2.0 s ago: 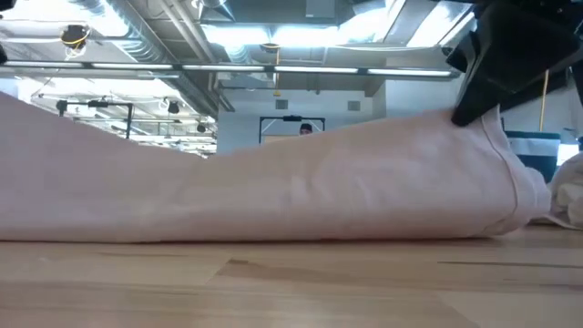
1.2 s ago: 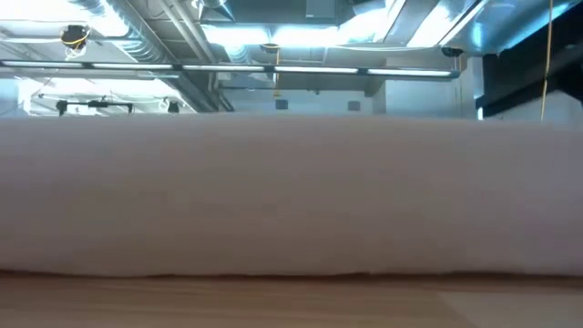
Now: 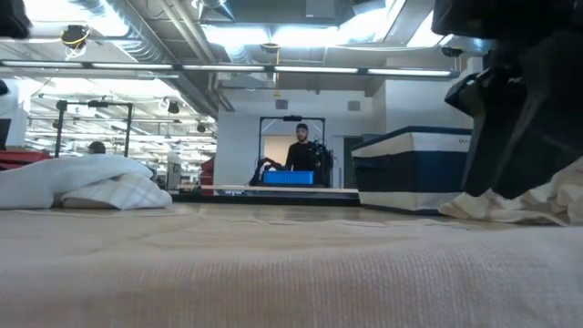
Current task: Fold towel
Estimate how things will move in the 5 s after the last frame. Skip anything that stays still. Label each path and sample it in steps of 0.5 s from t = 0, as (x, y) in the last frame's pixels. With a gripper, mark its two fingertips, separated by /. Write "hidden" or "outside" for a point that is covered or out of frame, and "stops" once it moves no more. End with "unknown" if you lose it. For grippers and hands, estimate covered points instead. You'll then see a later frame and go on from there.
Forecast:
pale pink towel: (282, 266) (282, 266) (282, 265) (281, 264) (281, 264) (280, 263) (278, 261) (277, 259) (279, 258) (281, 256) (281, 249)
robot's right gripper: (502, 192)/(472, 190) (451, 155)/(440, 156) (429, 173)/(424, 174) (428, 172)/(423, 173) (423, 169)/(419, 171) (448, 187)/(446, 187) (452, 217)/(466, 220) (455, 227)/(466, 228) (455, 221)/(465, 227) (424, 174)/(433, 191) (433, 198)/(439, 206)

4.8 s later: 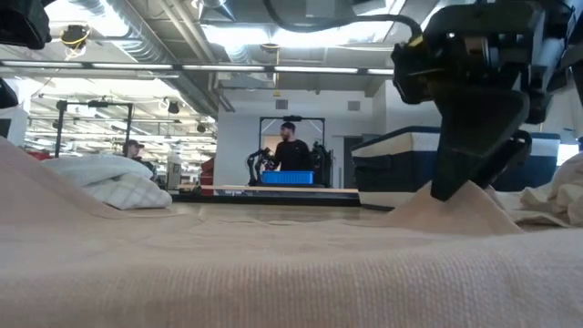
pale pink towel: (281, 257) (282, 238) (282, 221) (282, 210) (278, 184) (251, 137) (228, 102) (253, 98) (248, 89) (235, 89) (250, 122)
robot's right gripper: (438, 196)/(447, 208) (442, 193)/(442, 194) (418, 75)/(418, 75) (425, 76)/(425, 76) (409, 30)/(410, 30) outside outside outside outside outside outside

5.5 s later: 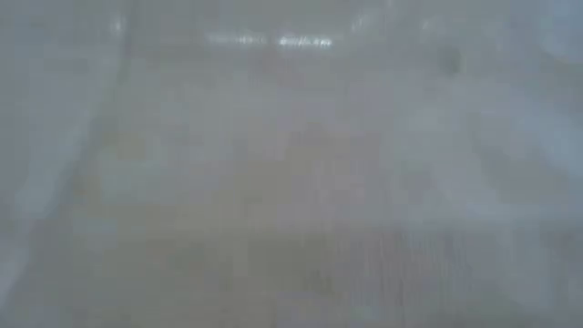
pale pink towel: (264, 155) (268, 185) (265, 203) (255, 199) (251, 205) (251, 210) (253, 219) (255, 229) (259, 235) (264, 244) (264, 244)
robot's left gripper: outside outside outside outside outside outside outside (9, 153)/outside outside (5, 140)/outside (35, 201)/(44, 193)
robot's right gripper: outside (522, 64)/(521, 64) (486, 155)/(486, 154) (447, 157)/(447, 157) (427, 183)/(427, 182) (408, 180)/(408, 180) (415, 173)/(417, 162) (362, 151)/(358, 152) (444, 228)/(430, 229) (457, 183)/(439, 191) (336, 162)/(354, 167)

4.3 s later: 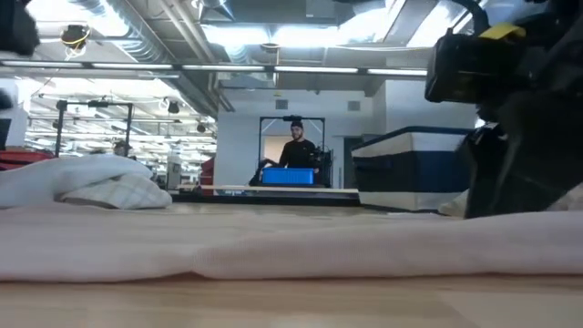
pale pink towel: (264, 244) (264, 244) (264, 244) (264, 244) (264, 244) (264, 244) (248, 236) (232, 234) stops
robot's left gripper: outside (31, 181)/(38, 175) (40, 201)/(50, 194) (43, 203)/(53, 195) (49, 208)/(57, 201) (56, 204)/(56, 203) (25, 185)/(26, 185) outside outside outside outside
robot's right gripper: (501, 228)/(474, 233) (354, 140)/(368, 146) (336, 178)/(353, 178) (338, 180)/(353, 180) (337, 180)/(353, 180) (337, 180)/(353, 180) (337, 180)/(353, 180) (337, 180)/(353, 180) (340, 186)/(354, 185) (337, 179)/(341, 183) (346, 190)/(349, 186)

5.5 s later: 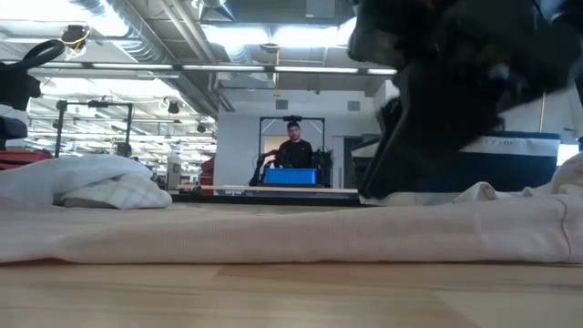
pale pink towel: (235, 235) (235, 235) (234, 235) (233, 234) (229, 226) (219, 217) (211, 172) (208, 149) (209, 128) (214, 131) (221, 154)
robot's left gripper: outside outside outside outside outside outside outside outside outside (23, 87)/(22, 87) outside
robot's right gripper: (373, 192)/(364, 193) (429, 198)/(406, 201) (446, 233)/(418, 227) (449, 251)/(425, 242) (443, 248)/(439, 247) (421, 212)/(420, 212) (403, 130)/(403, 129) (413, 116)/(413, 116) (443, 66)/(443, 66) (422, 116)/(422, 116) (439, 158)/(439, 158)

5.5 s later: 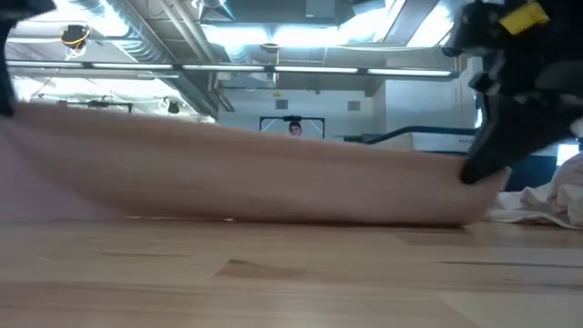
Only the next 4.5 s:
pale pink towel: (228, 177) (232, 148) (240, 181) (241, 185) (249, 200) (243, 211) (241, 219) (264, 224) (282, 226) (282, 226)
robot's left gripper: (9, 108)/(9, 108) (40, 81)/(40, 81) (21, 164)/(21, 164) outside (80, 105)/(80, 105) (45, 112)/(45, 112) outside outside outside outside
robot's right gripper: (469, 176)/(469, 176) (440, 108)/(440, 108) (454, 158)/(454, 158) (500, 199)/(500, 199) (498, 206)/(498, 206) (499, 207)/(499, 206) (504, 210)/(504, 209) outside/(570, 232) (467, 36)/(439, 73) (186, 138)/(201, 139)

